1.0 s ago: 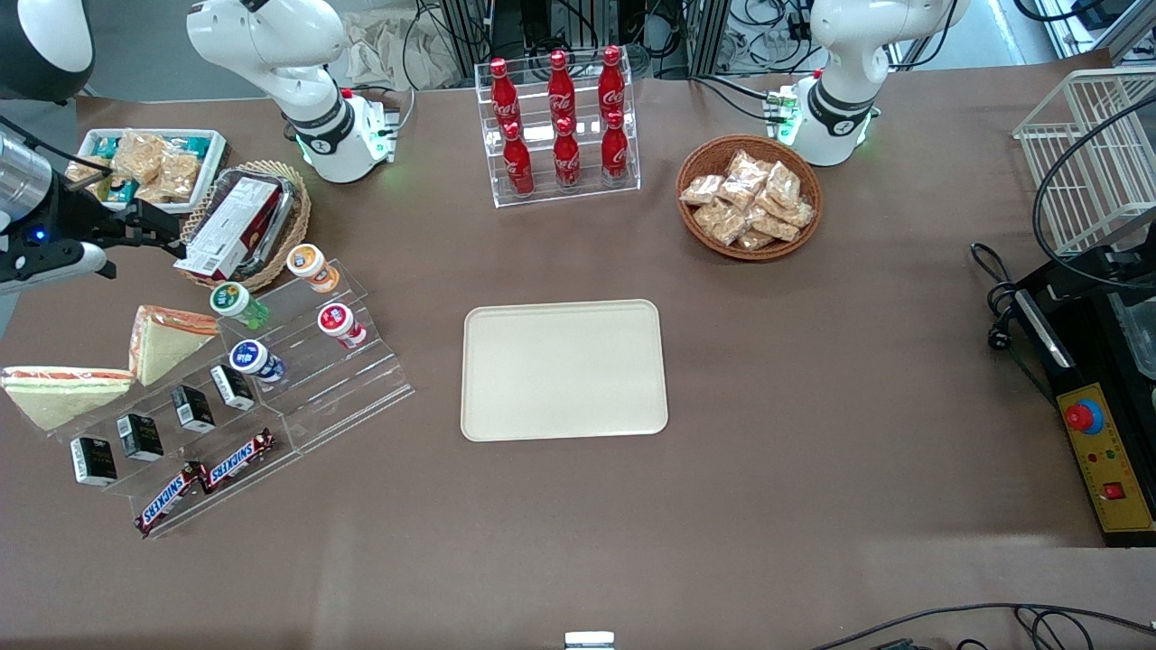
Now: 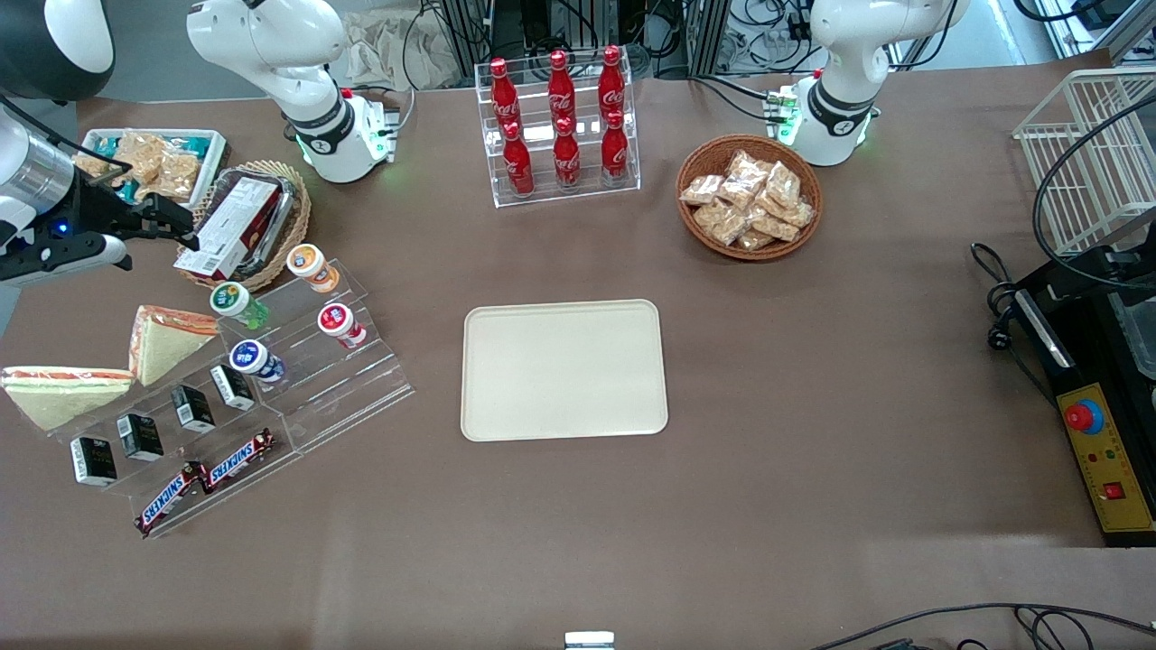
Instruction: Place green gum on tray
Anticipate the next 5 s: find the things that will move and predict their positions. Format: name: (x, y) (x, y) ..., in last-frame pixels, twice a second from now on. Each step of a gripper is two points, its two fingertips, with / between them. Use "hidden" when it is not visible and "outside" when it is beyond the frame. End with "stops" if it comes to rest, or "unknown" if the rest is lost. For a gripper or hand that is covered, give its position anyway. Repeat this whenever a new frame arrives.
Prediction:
green gum bottle: (238, 303) (238, 303) (238, 303) (238, 303) (238, 303) (238, 303) (238, 303) (210, 289) (212, 270) (354, 267) (482, 301)
gripper: (134, 264)/(195, 246) (142, 269)/(202, 252) (175, 286)/(230, 272) (203, 295)/(254, 282) (210, 294)/(259, 282) (225, 298)/(256, 291) (227, 298)/(253, 292) (197, 280)/(225, 274) (189, 256)/(221, 250) (342, 248)/(375, 248) (479, 285)/(508, 291)

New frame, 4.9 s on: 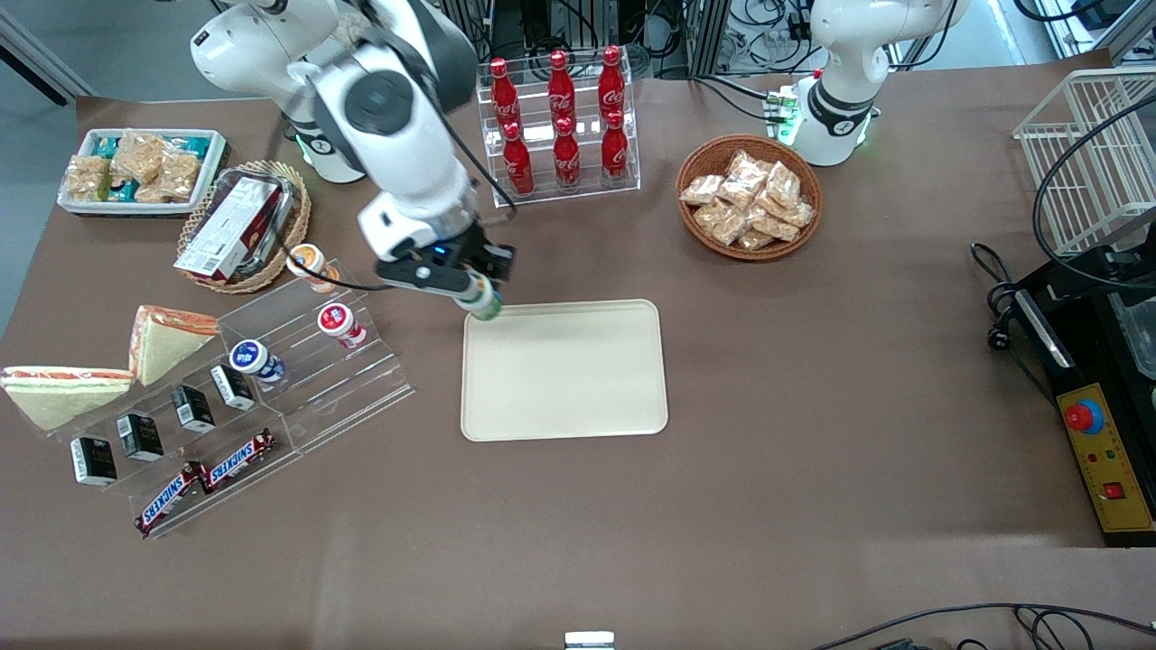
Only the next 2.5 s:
green gum bottle: (479, 298) (507, 319) (502, 334) (493, 341) stops
gripper: (467, 280)/(496, 285) (499, 302)/(523, 308) (494, 316)/(516, 323) (483, 326)/(510, 335) (480, 327)/(523, 341) (459, 302)/(512, 315)

